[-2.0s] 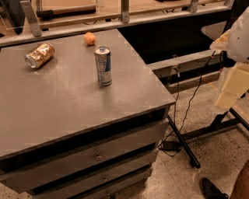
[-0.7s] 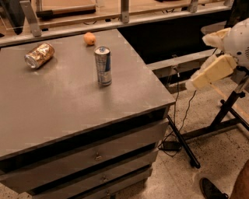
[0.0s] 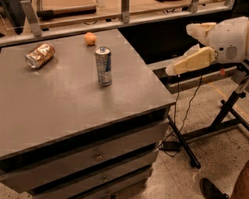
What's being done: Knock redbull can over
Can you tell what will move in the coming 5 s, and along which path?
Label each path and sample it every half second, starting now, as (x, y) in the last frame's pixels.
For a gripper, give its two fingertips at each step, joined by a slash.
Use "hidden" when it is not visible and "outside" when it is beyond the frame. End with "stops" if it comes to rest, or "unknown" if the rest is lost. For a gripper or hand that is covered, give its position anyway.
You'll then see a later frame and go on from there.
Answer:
blue and silver Red Bull can: (103, 66) (103, 66) (103, 66) (103, 66) (103, 66) (103, 66) (103, 66) (104, 65) (105, 61) (104, 59) (102, 56)
robot gripper with yellow fingers: (168, 71)/(188, 29) (145, 76)/(161, 40) (142, 77)/(156, 42) (133, 78)/(147, 43) (124, 79)/(137, 45) (114, 81)/(127, 47) (105, 82)/(116, 51) (100, 77)/(110, 53) (100, 66)/(104, 53) (100, 66)/(102, 52) (100, 65)/(99, 52)

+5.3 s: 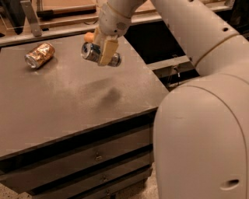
blue and silver Red Bull can: (101, 55) (99, 63) (97, 70) (96, 75) (96, 76) (96, 77) (96, 80) (97, 83) (94, 82) stops
robot gripper with yellow fingers: (101, 64)/(97, 52) (99, 72)/(95, 58) (97, 79)/(94, 65) (97, 85)/(93, 70) (97, 86)/(93, 71) (97, 87)/(93, 72) (100, 89)/(91, 67) (105, 92)/(87, 57) (107, 91)/(86, 52) (112, 87)/(96, 45) (116, 82)/(106, 36)

